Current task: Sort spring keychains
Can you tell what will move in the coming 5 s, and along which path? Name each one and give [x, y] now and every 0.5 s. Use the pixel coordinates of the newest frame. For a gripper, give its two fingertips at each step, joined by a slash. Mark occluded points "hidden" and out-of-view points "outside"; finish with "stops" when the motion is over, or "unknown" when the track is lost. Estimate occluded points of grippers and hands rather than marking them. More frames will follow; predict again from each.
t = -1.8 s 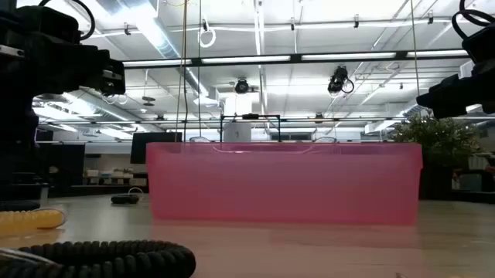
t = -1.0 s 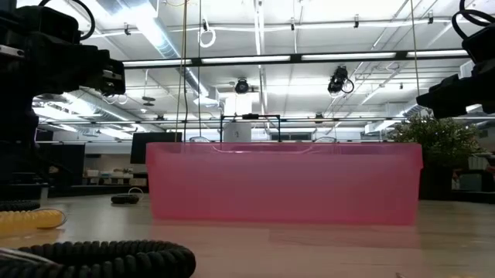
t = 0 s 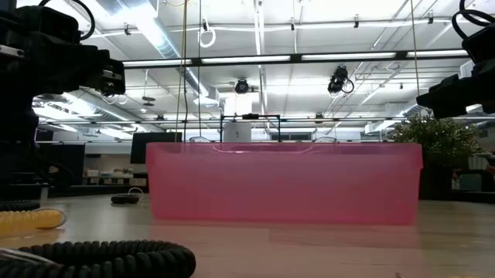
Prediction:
robot's right gripper: [434, 95]/[415, 101] [434, 95]/[415, 101] [434, 95]/[415, 101] [434, 95]/[415, 101] [431, 84]/[413, 92] [431, 85]/[413, 92] [426, 44]/[409, 54] outside outside outside outside

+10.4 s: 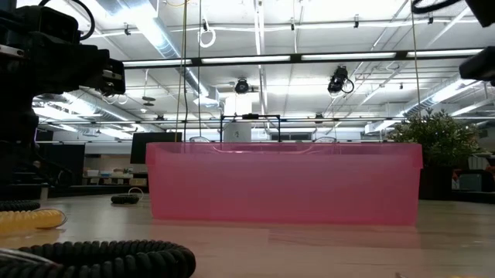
robot's right gripper: outside outside outside outside outside outside outside outside outside [326, 37]/[326, 37] [327, 48]/[327, 48]

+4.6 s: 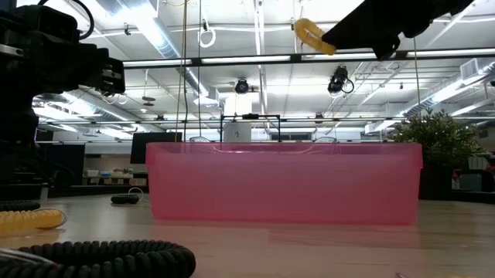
yellow spring keychain: [314, 37] [319, 47] [329, 120] hidden hidden hidden hidden hidden hidden hidden hidden
robot's right gripper: [324, 41]/[324, 41] [327, 48]/[327, 48] [333, 52]/[330, 60] [342, 64]/[335, 72] [343, 69]/[336, 73] [352, 119]/[347, 118] [363, 142]/[363, 140] [362, 153]/[365, 151] [365, 171]/[368, 170] [374, 206]/[377, 203] [386, 205]/[386, 205]

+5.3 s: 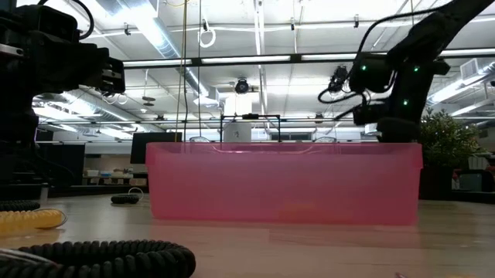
yellow spring keychain: hidden [340, 107] [336, 61] [351, 34] [333, 38] [315, 42] [319, 57] [323, 72] hidden hidden hidden
robot's right gripper: [378, 172]/[378, 172] [333, 96]/[334, 96] [338, 47]/[338, 48] [352, 20]/[352, 20] [323, 17]/[323, 17] [316, 26]/[316, 26] [320, 26]/[313, 40] [324, 41]/[313, 63] [313, 39]/[304, 61] [327, 15]/[310, 40] outside

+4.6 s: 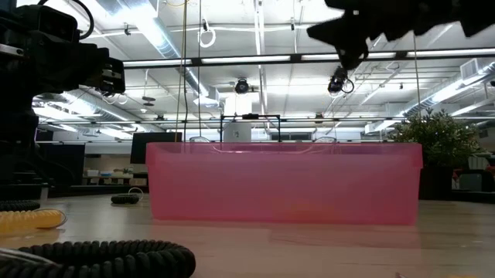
yellow spring keychain: [449, 276] [449, 276] [449, 276] [449, 276] [445, 264] [439, 236] hidden hidden hidden [327, 4] hidden
robot's right gripper: [328, 1]/[310, 28] outside outside outside outside [480, 235]/[466, 231] outside outside outside outside/[314, 9] outside/[312, 14]

